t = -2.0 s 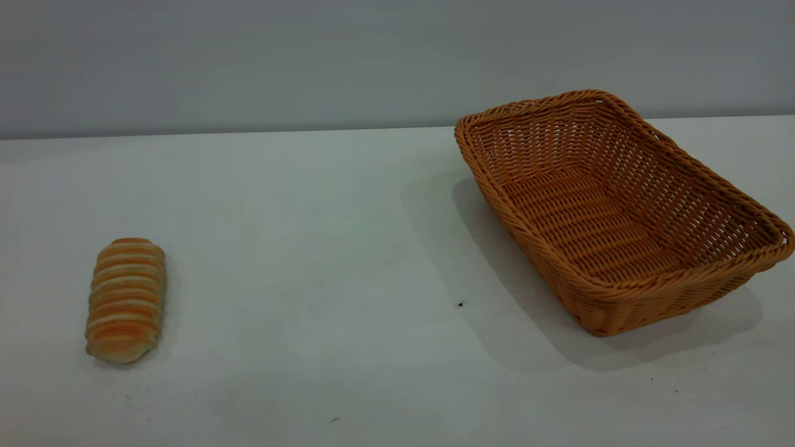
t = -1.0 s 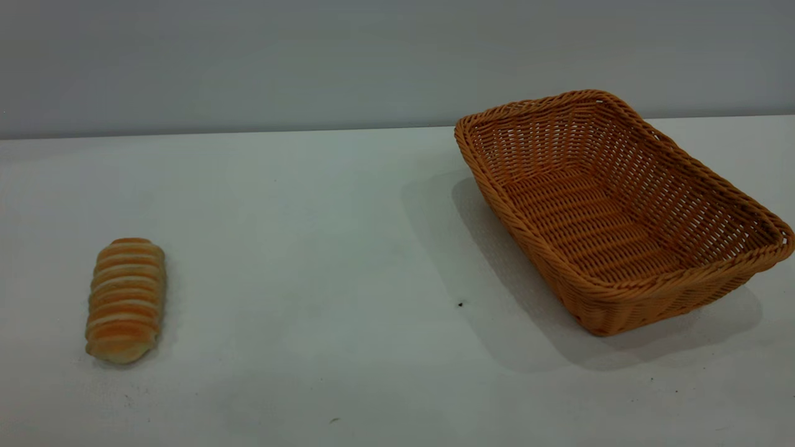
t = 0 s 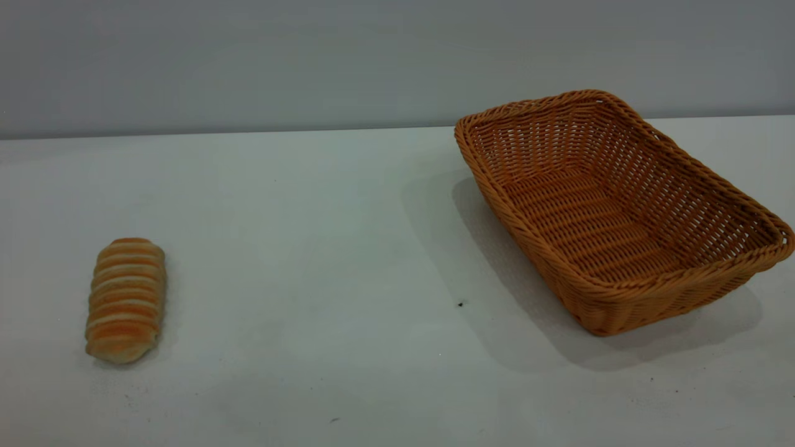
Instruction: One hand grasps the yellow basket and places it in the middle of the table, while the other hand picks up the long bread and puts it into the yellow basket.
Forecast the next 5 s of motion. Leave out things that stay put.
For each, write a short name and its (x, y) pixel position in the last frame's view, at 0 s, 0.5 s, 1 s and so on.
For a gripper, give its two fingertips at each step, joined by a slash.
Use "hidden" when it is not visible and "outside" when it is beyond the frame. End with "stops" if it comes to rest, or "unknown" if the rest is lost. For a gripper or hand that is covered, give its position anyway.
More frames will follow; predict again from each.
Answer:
woven wicker basket: (619, 210) (619, 210) (619, 210) (619, 210) (619, 210) (617, 209) (616, 208) (616, 205) (610, 217) (605, 227) (605, 227)
robot's right gripper: outside outside (792, 106)/outside (722, 176)/(780, 201) (764, 213)/outside (707, 233)/(754, 268) (689, 230)/(732, 266) (714, 263)/(764, 296) (714, 213)/(762, 244) (749, 203)/outside (775, 244)/outside

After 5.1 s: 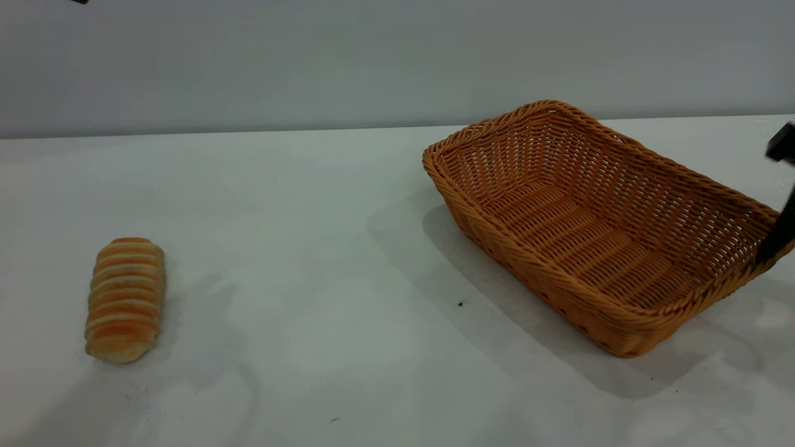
woven wicker basket: (605, 227) (605, 227) (604, 227) (559, 232) (484, 219) (411, 203) (370, 263) (342, 261) (349, 274) (342, 280) (335, 286)
robot's right gripper: (766, 252)/outside (730, 241)/(782, 275) (677, 297)/(726, 330) (678, 304)/(686, 309) (658, 216)/(665, 220) (577, 234)/(584, 237) (537, 289)/(544, 292) (500, 299)/(507, 303) (505, 302)/(513, 305) (503, 314)/(510, 318) (474, 307)/(507, 321)

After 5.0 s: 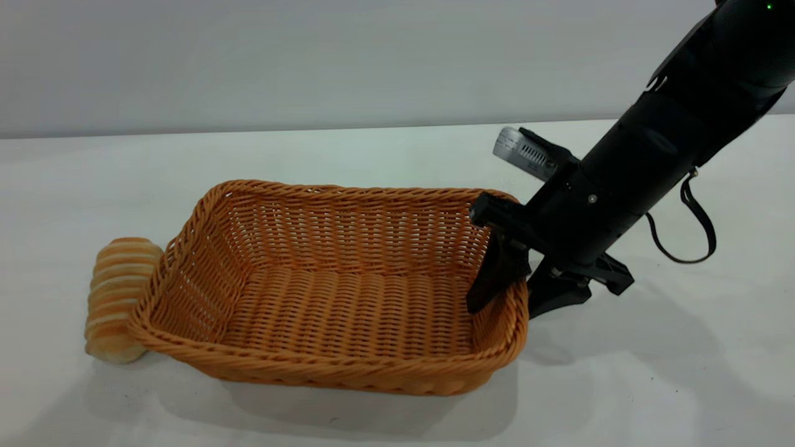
long ridged bread: (125, 300) (125, 300) (125, 300) (125, 300) (125, 300) (125, 300) (125, 300) (126, 301) (126, 302) (124, 302) (97, 248)
robot's left gripper: outside outside outside (60, 73)/(83, 77) outside outside/(19, 256) (30, 296)/(71, 307) (82, 255)/(116, 270) (105, 288)/(137, 305) (110, 298)/(124, 306) (109, 304)/(109, 304)
robot's right gripper: (473, 305)/(507, 320) (511, 225)/(549, 243) (640, 74)/(681, 96) outside outside outside stops

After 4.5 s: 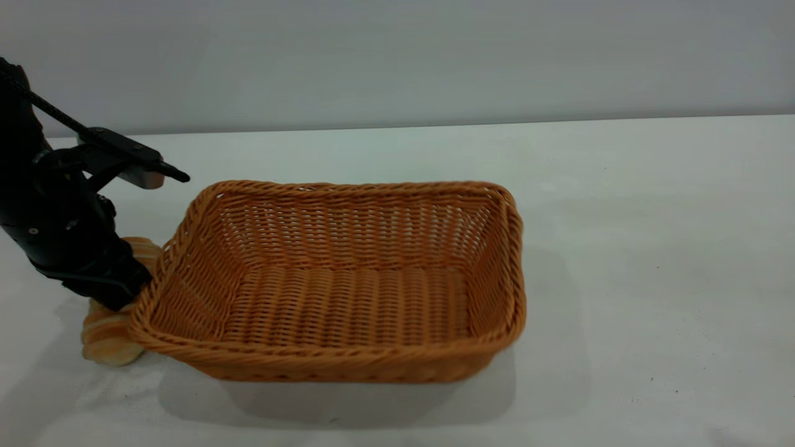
long ridged bread: (124, 302) (96, 246) (68, 190) (121, 129) (250, 165) (286, 206) (290, 255) (293, 295) stops
robot's left gripper: (111, 299)/(122, 305) (108, 304)/(108, 304) (73, 243)/(73, 243) (112, 93)/(112, 93) (258, 170)/(258, 170) (279, 193)/(279, 193) (295, 223)/(299, 227) (265, 157)/(294, 181) outside outside outside

